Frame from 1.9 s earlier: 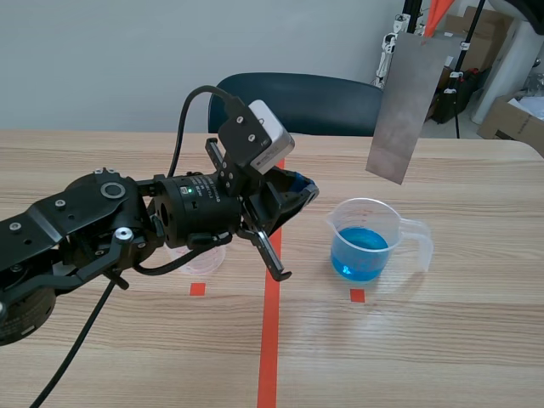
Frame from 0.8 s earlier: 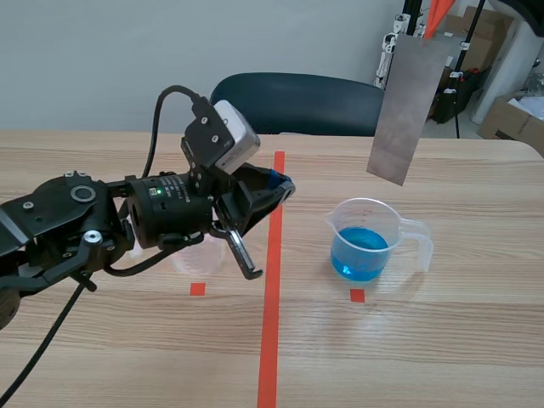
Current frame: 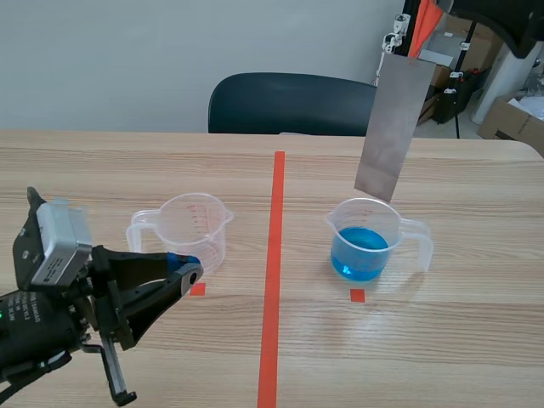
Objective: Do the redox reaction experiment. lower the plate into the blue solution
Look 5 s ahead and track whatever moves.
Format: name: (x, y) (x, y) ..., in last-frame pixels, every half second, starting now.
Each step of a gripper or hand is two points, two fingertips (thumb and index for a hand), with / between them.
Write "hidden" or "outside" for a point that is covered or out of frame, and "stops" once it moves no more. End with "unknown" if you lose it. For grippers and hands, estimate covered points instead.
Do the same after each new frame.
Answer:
metal plate with orange tab: (397, 118) (394, 141) (395, 145) (397, 148) (395, 155) (393, 162) (387, 170) (378, 182) (367, 201) (362, 215) (361, 217)
robot's left gripper: (195, 271)/(195, 271) (130, 351)/(130, 351) (111, 371)/(111, 371) (125, 376)/(130, 386) (113, 348)/outside (123, 344)/outside (123, 344)/outside (123, 344)/outside (118, 339)/(156, 405) (116, 337)/(154, 401) (116, 337)/(154, 401)
robot's right gripper: outside (442, 16)/(443, 15) (445, 19)/(446, 18) (443, 33)/(444, 33) (429, 42)/(431, 42) (424, 57)/(425, 57) (416, 76)/(418, 75) (405, 97)/(406, 96) (384, 120)/(385, 120) (387, 139)/(388, 139) (380, 140)/(381, 140)

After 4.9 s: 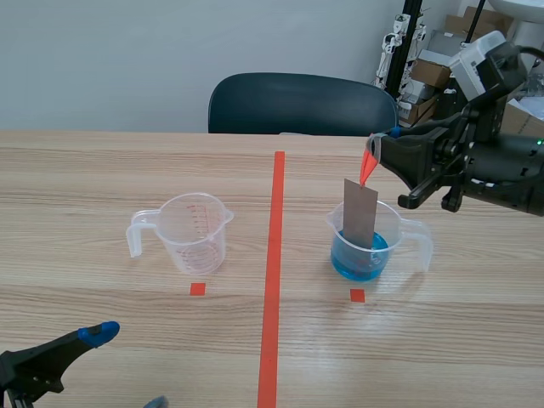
robot's right gripper: (381, 141)/(382, 140) (391, 122)/(392, 121) (394, 138)/(395, 137) (398, 133)/(399, 132) (399, 147)/(400, 146) stops

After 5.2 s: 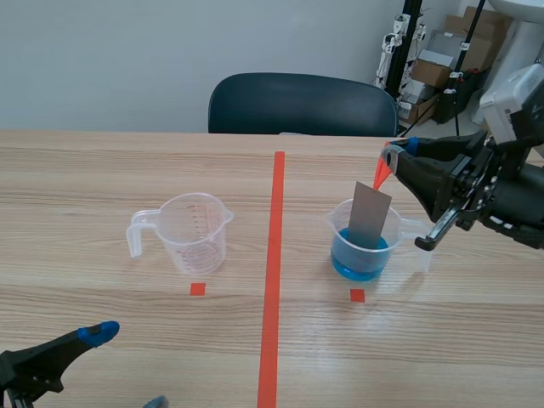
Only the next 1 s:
human hand: outside (524, 41)/(524, 49) (508, 40)/(509, 50)

